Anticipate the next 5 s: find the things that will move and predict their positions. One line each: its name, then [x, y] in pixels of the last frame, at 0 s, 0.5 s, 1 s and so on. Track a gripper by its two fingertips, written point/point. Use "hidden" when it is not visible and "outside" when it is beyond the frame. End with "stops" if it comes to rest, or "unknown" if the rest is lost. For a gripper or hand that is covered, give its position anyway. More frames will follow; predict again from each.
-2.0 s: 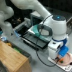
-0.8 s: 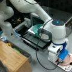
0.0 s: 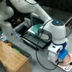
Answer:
orange toy carrot: [60, 59] [61, 59] [61, 59] [60, 58] [59, 55] [59, 50] [58, 46] [58, 43] [58, 40] [58, 38] [58, 36]
gripper: [57, 61]/[63, 54] [58, 59]/[61, 56] [58, 59]/[61, 56] [58, 58]/[61, 55] [57, 55]/[59, 52] [56, 50]/[59, 47] [55, 46]/[58, 43] [54, 42]/[57, 40] [54, 40]/[58, 37] [55, 37]/[59, 35] [54, 36]/[59, 34]

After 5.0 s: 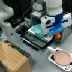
orange toy carrot: [58, 36] [52, 33] [47, 33] [46, 33] [43, 30] [41, 28] [40, 28] [38, 28] [36, 27] [33, 26] [32, 26]
gripper: [54, 36]/[59, 34] [49, 33]/[54, 32] [44, 32]/[49, 32] [43, 33]/[48, 33] [41, 29]/[46, 29] [39, 27]/[43, 28] [38, 27]/[43, 28] [36, 27]/[40, 28] [35, 27]/[38, 27] [32, 26]/[35, 26] [30, 25]/[34, 26]

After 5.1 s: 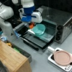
orange toy carrot: [31, 26] [33, 24] [36, 24] [37, 24] [38, 24] [40, 31] [35, 32] stops
gripper: [30, 25]/[34, 26] [32, 24]/[35, 25] [35, 23]/[38, 23] [36, 23]/[40, 24] [37, 24]/[40, 24] [36, 24]/[42, 24] [36, 23]/[43, 24] [36, 23]/[43, 24] [36, 23]/[43, 24] [35, 22]/[43, 22] [33, 21]/[41, 21]

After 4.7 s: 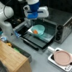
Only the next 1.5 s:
gripper: [34, 21]/[42, 21] [32, 22]/[41, 21] [31, 23]/[40, 20] [31, 26]/[40, 22]

